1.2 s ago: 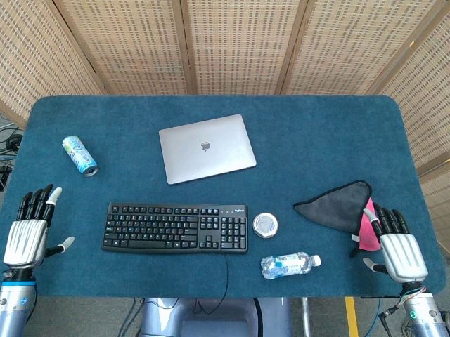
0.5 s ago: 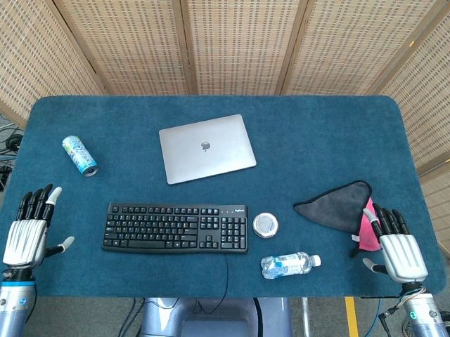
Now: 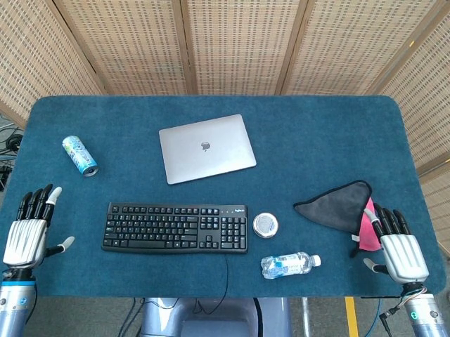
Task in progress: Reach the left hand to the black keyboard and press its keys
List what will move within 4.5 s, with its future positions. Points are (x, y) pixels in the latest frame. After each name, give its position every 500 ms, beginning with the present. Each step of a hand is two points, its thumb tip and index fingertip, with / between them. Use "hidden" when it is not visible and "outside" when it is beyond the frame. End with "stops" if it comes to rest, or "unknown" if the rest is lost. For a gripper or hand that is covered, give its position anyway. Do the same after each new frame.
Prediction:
left robot hand: (72, 238)/(60, 188) (73, 233)/(67, 189) (78, 230)/(87, 198) (91, 243)/(107, 218) (95, 243)/(110, 222) (102, 244)/(117, 223) (103, 244)/(117, 224) (104, 244)/(118, 224) (105, 244)/(119, 223) (107, 237)/(119, 212)

